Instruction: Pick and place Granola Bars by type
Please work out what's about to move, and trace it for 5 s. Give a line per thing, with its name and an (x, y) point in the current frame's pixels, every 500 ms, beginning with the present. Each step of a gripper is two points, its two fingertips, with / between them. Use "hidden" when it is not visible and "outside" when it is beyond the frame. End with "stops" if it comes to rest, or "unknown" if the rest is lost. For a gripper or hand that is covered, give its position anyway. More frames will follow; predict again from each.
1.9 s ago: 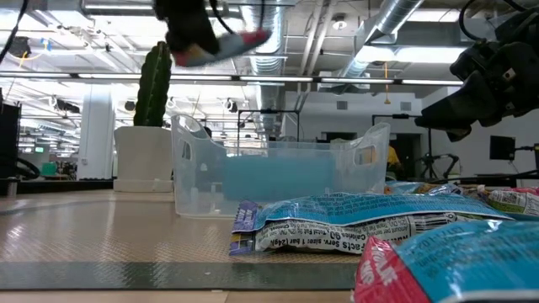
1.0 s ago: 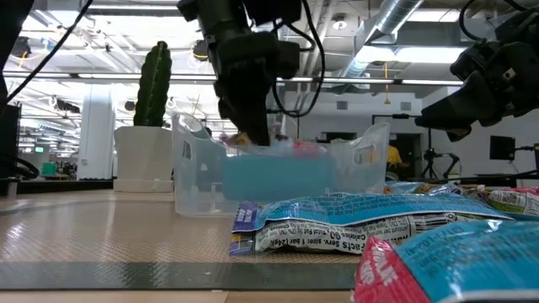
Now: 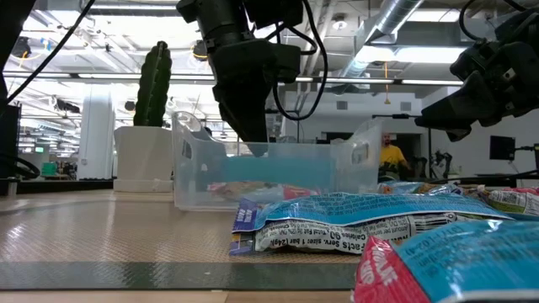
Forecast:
blue granola bar with purple ends: (364, 223) (364, 223) (364, 223) (364, 223) (364, 223) (364, 223) (361, 205) (357, 182) hidden hidden hidden
robot's left gripper: (260, 156)/(263, 152) (261, 115)/(258, 104) (195, 52)/(148, 19) (239, 51)/(209, 22) (315, 109)/(303, 99) (330, 194)/(320, 204) (323, 220)/(311, 233) (316, 222)/(312, 226) (305, 80)/(299, 75) outside outside

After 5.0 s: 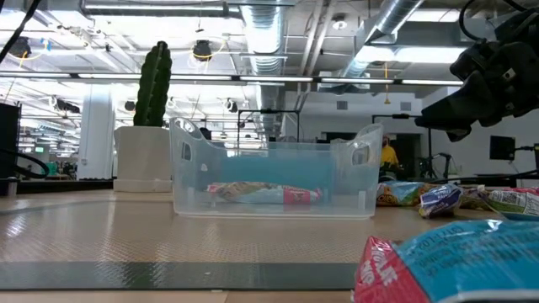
blue granola bar with purple ends: hidden hidden hidden hidden (281, 69) (270, 133) hidden hidden hidden hidden hidden
robot's left gripper: outside outside outside (276, 27)/(276, 23) (284, 70)/(284, 67) (274, 134)/(276, 132) (259, 150)/(260, 148) (258, 149)/(262, 145) (263, 101)/(264, 95) (275, 39)/(272, 26) (283, 58)/(279, 42)

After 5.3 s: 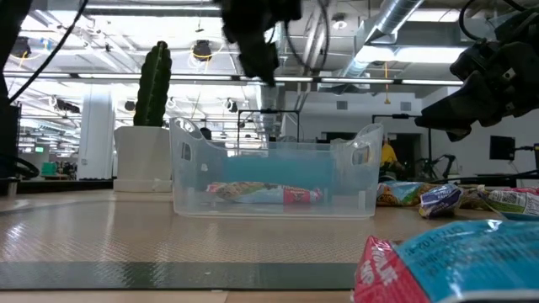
robot's left gripper: (274, 83)/(270, 70) (186, 132)/(176, 121) (138, 130)/(124, 119) (138, 109)/(126, 99) (145, 74)/(132, 63) (138, 66)/(124, 56) (140, 68)/(130, 60) (139, 71)/(129, 64) stops
robot's right gripper: (422, 117)/(416, 123) (422, 117)/(416, 123) (422, 117)/(416, 123) (422, 117)/(416, 123) (422, 117)/(416, 123) (422, 117)/(416, 123) (422, 117)/(416, 123) (422, 117)/(416, 123) (422, 117)/(416, 123) (420, 112)/(415, 120) (425, 96)/(423, 108)

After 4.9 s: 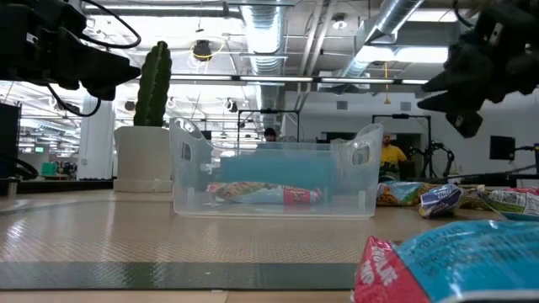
blue granola bar with red ends: (472, 269) (472, 269) (472, 269) (472, 269) (472, 269) (472, 269) (472, 269) (467, 268) (459, 263) (442, 194) (404, 63)
robot's right gripper: (422, 93)/(419, 105) (438, 39)/(422, 58) outside/(454, 60) outside/(524, 114) outside outside/(519, 138) outside outside/(537, 253) outside outside (407, 36)/(393, 55)

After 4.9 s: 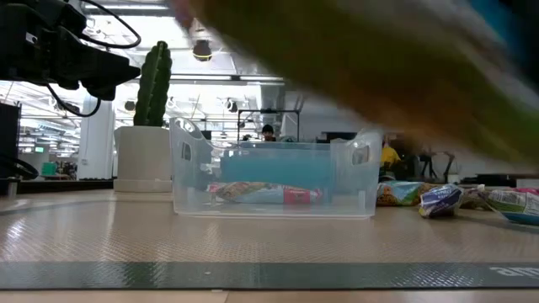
blue granola bar with red ends: (404, 63) hidden hidden hidden (285, 190) stops
robot's right gripper: (517, 93)/(486, 111) outside outside (283, 48)/(284, 51) (287, 128)/(288, 128) (304, 95)/(304, 96) (410, 123)/(409, 123) (508, 147)/(503, 147) outside outside outside

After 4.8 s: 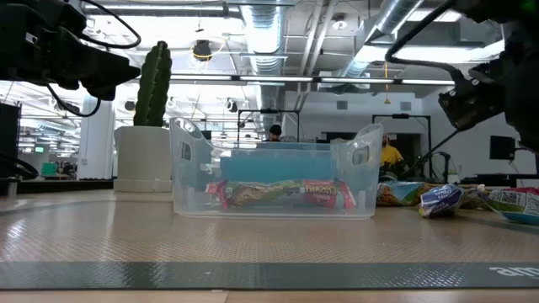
blue granola bar with red ends: (516, 205) (509, 194) (494, 167) (430, 87) (325, 41) (307, 81) (293, 108) (280, 140) (266, 173) (261, 187) (261, 187)
robot's right gripper: outside outside (527, 190)/(526, 191) (399, 78)/(399, 84) (313, 57)/(314, 60) (297, 95)/(297, 96) (286, 115)/(283, 114) (290, 131)/(287, 130) (287, 129)/(282, 128) (362, 94)/(363, 93) (418, 114)/(423, 113)

